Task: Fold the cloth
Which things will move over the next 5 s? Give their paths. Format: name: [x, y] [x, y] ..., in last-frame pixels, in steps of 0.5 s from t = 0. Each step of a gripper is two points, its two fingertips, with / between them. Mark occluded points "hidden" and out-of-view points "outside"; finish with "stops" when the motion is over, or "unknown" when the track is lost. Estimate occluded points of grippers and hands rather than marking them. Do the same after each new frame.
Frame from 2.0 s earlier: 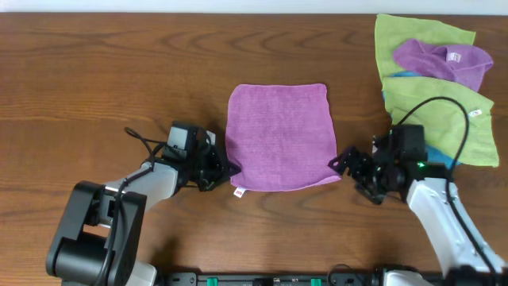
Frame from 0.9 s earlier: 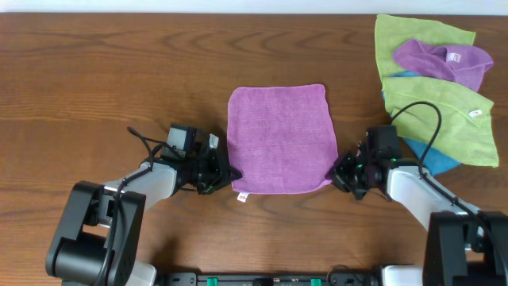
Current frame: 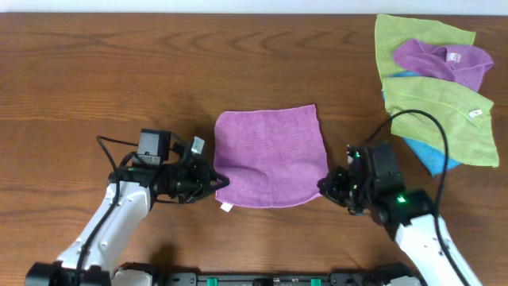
purple cloth: [270, 157] [267, 142] [266, 135] [266, 133] stops
robot's left gripper: [228, 181]/[228, 181] [222, 157]/[222, 157] [219, 140]/[219, 140] [216, 133]/[217, 133] [217, 121]/[217, 121] [217, 124]/[217, 124] [209, 128]/[220, 119] [204, 124]/[215, 114] [215, 110]/[216, 110] [226, 120]/[226, 120] [226, 125]/[226, 125]
robot's right gripper: [319, 184]/[319, 184] [317, 152]/[317, 152] [315, 136]/[315, 136] [314, 126]/[314, 126] [314, 118]/[314, 118] [313, 117]/[313, 117] [308, 114]/[322, 120] [309, 110]/[331, 120] [313, 120]/[338, 139] [314, 125]/[335, 149] [309, 122]/[328, 145]

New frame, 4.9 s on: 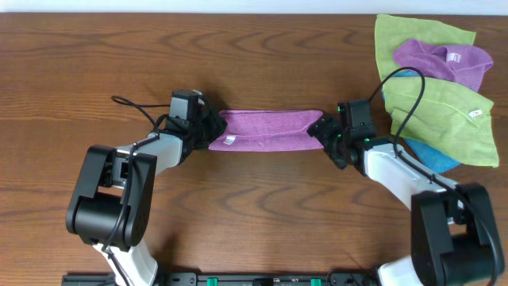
purple cloth: [268, 130] [266, 130] [264, 131] [263, 132] [261, 128] [253, 126] [244, 124] [240, 125] [237, 126] stops
robot's left gripper: [226, 124]/[226, 124] [226, 125]/[226, 125] [226, 125]/[226, 125] [225, 125]/[226, 125] [224, 124]/[224, 124] [223, 124]/[224, 124] [224, 124]/[224, 124] [210, 114]/[210, 114] [198, 107]/[199, 106] [189, 102]/[189, 101] [177, 102]/[177, 102]
robot's right gripper: [311, 126]/[330, 149] [301, 113]/[318, 135] [293, 117]/[307, 134] [306, 133]/[306, 133] [300, 116]/[300, 116] [270, 98]/[270, 98] [242, 105]/[242, 105] [242, 109]/[242, 109] [228, 121]/[233, 121] [211, 125]/[233, 124] [202, 126]/[224, 124]

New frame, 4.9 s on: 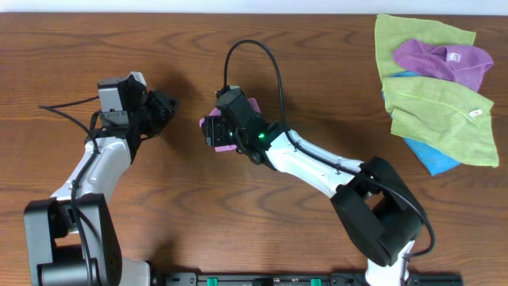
robot's left gripper: [177, 102]/[177, 102] [174, 102]/[174, 102] [159, 101]/[159, 101] [161, 104]/[162, 102] [156, 108]/[170, 89] [169, 126]/[182, 104] [185, 138]/[201, 117] [192, 159]/[206, 136] [207, 156]/[223, 135] [216, 148]/[231, 128] [230, 140]/[231, 139]
robot's right gripper: [202, 126]/[224, 124] [204, 126]/[225, 126] [192, 136]/[210, 135] [193, 122]/[213, 120] [228, 98]/[266, 95] [308, 133]/[352, 129] [340, 187]/[382, 187] [337, 190]/[378, 189] stops

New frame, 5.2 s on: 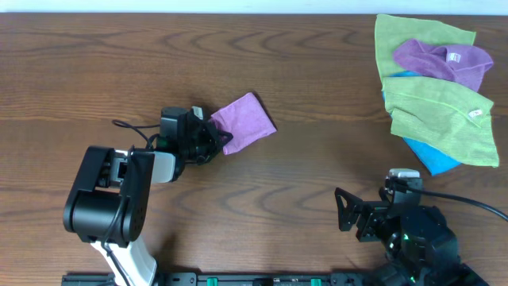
purple cloth: [242, 123] [201, 82] [160, 42] [144, 46] [142, 51] [141, 53] [141, 54] [140, 55] stops
robot's left gripper: [231, 137]/[231, 137] [202, 72]/[202, 72] [154, 39]/[154, 39] [137, 40]/[138, 40] [145, 62]/[145, 62] [146, 70]/[152, 59] [138, 74]/[150, 49] [139, 71]/[152, 46] [137, 71]/[151, 46] [134, 73]/[150, 47] [128, 69]/[150, 47]

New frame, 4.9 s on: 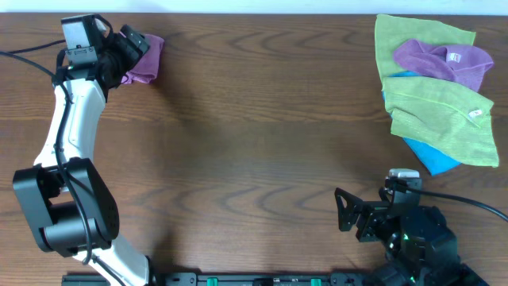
robot's left gripper: [125, 66]/[146, 42] [132, 78]/[155, 57] [117, 97]/[149, 81] [98, 119]/[139, 108] [110, 149]/[154, 147] [128, 185]/[168, 186] [125, 196]/[165, 194] [122, 202]/[162, 199] stops
robot's right gripper: [337, 191]/[377, 190] [337, 191]/[377, 190] [337, 191]/[377, 190] [337, 191]/[377, 190] [337, 191]/[377, 190] [337, 191]/[377, 190] [337, 191]/[377, 190] [337, 191]/[377, 190] [337, 191]/[377, 190] [337, 191]/[377, 190] [351, 182]/[392, 187]

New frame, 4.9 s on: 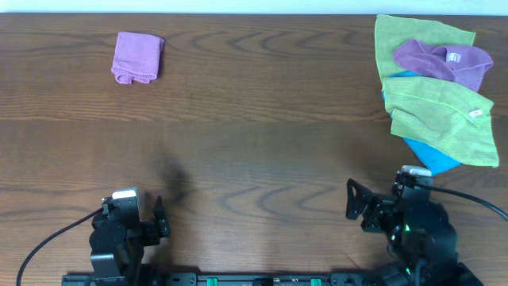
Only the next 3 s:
robot's right gripper: [350, 181]/[391, 186] [359, 193]/[401, 197] [353, 200]/[393, 202] stops

